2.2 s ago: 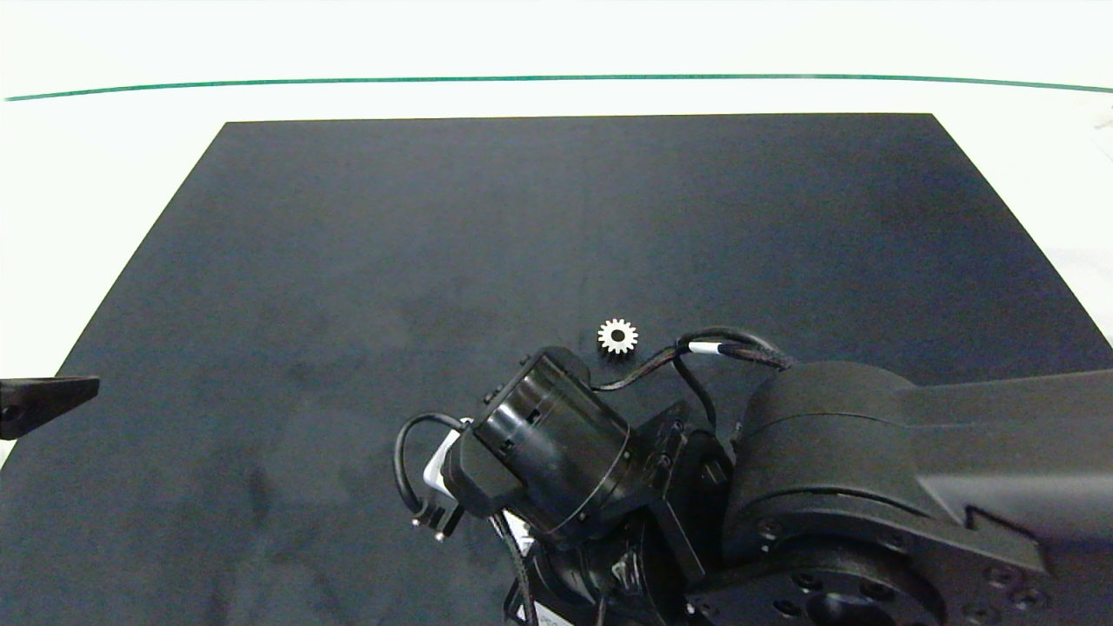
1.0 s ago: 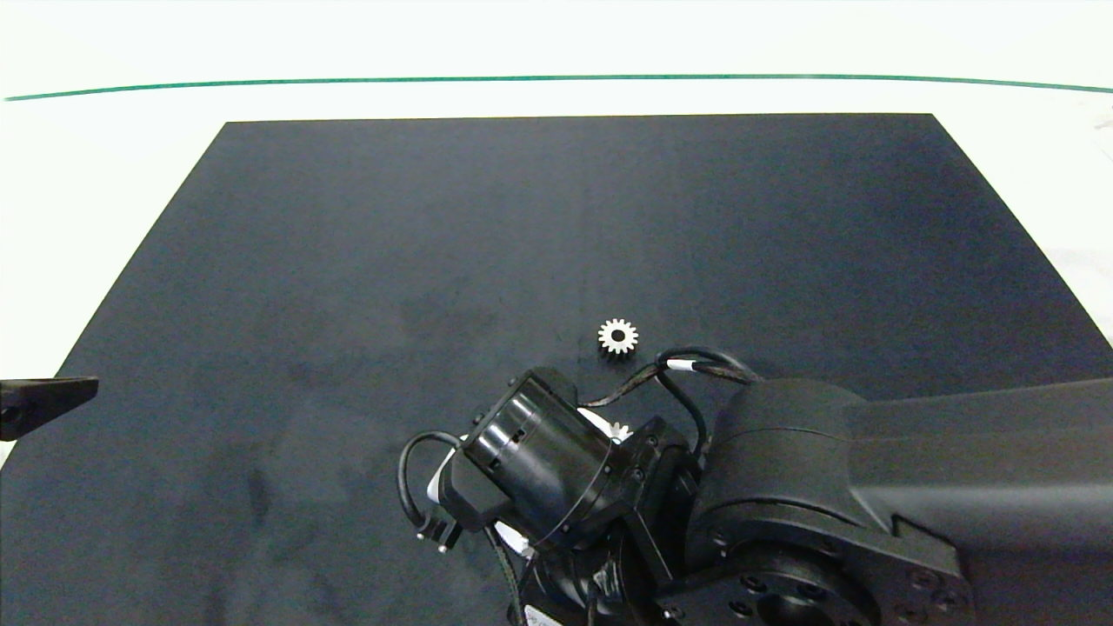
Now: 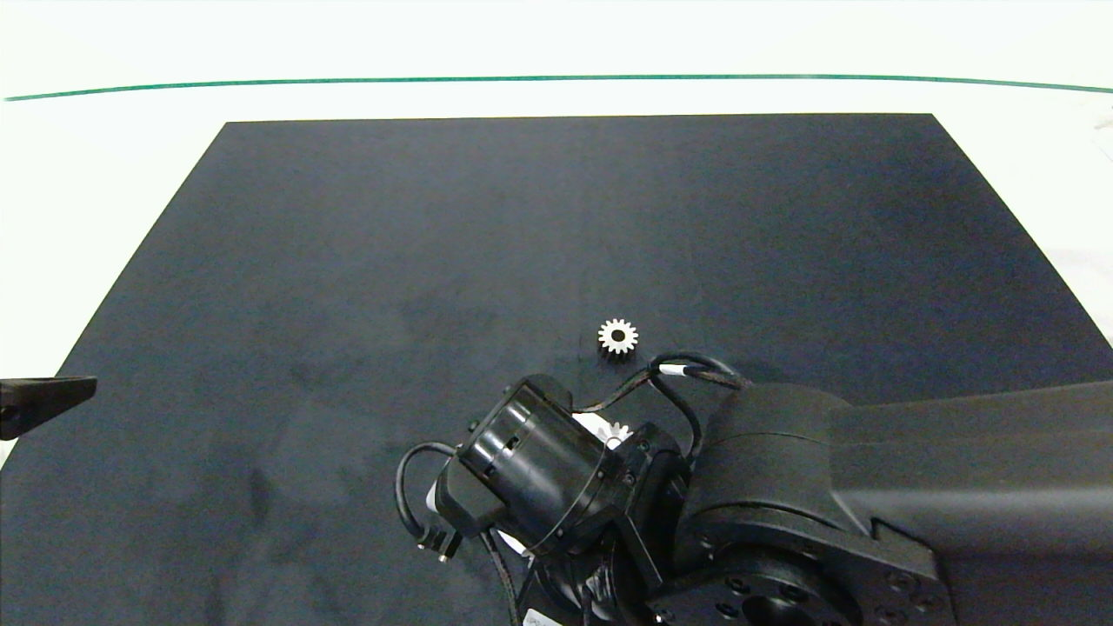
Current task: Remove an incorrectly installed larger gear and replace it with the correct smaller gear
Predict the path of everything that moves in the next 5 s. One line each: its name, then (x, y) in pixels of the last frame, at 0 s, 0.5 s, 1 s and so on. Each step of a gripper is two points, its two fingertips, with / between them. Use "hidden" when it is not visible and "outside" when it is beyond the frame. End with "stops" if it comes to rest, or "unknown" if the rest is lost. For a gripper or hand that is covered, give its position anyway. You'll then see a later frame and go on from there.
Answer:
robot's right gripper: (536, 564)/(560, 508) (541, 556)/(557, 518) (536, 551)/(551, 517) (548, 552)/(563, 515) (632, 592)/(645, 551) (681, 623)/(708, 546) outside/(723, 520) (644, 427)/(717, 338) (602, 348)/(673, 282) (593, 400)/(651, 338) (615, 407)/(674, 346)

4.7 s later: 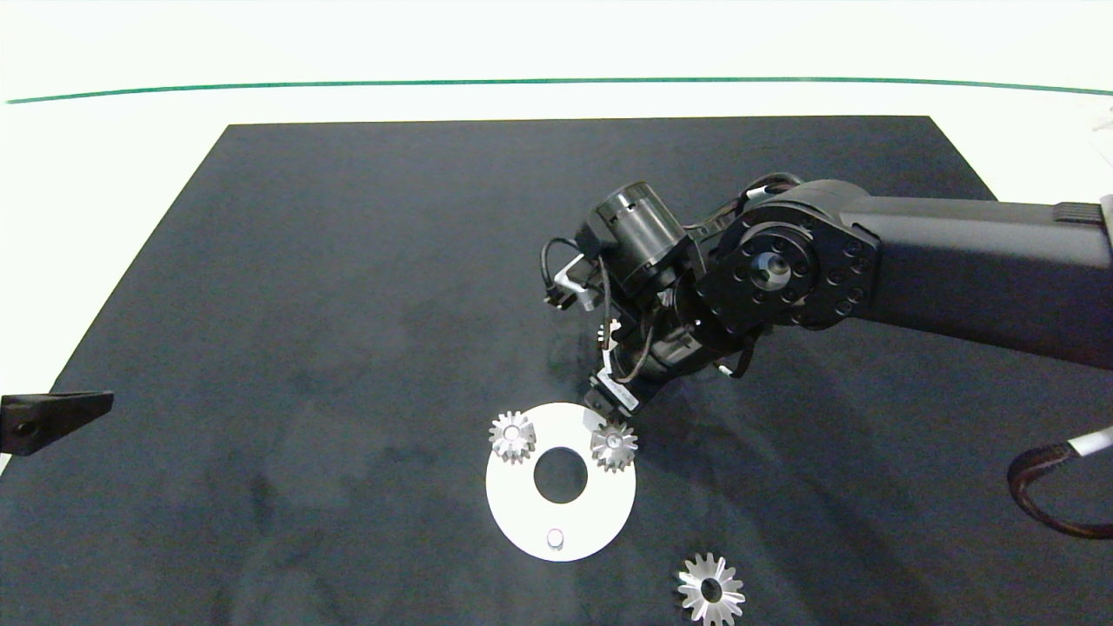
robot's right gripper: (596, 405)/(653, 344) (626, 377)/(693, 316) (612, 340)/(684, 287) (597, 328)/(668, 283) (580, 342)/(650, 299) (586, 353)/(648, 313) (592, 352)/(644, 318) (598, 347)/(639, 321) (604, 341)/(636, 322) (609, 338)/(629, 325) (613, 333)/(627, 324)

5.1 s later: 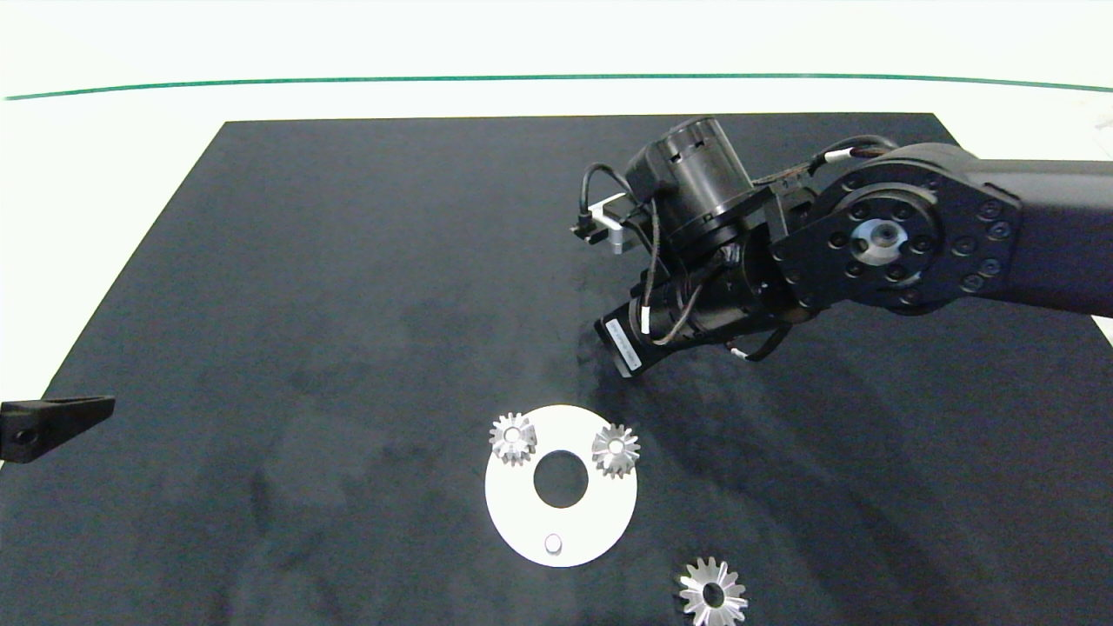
small silver gear: hidden (583, 365) (562, 417) (530, 476) hidden hidden (548, 540) (553, 543) (553, 543) hidden hidden
robot's right gripper: (612, 331)/(626, 322) (576, 364)/(592, 351) (553, 420)/(570, 403) (519, 487)/(535, 465) (536, 519)/(549, 495) (538, 539)/(550, 514) (533, 547)/(545, 523) (545, 547)/(556, 523) (543, 548)/(554, 524) (542, 550)/(553, 527) (516, 604)/(574, 482)

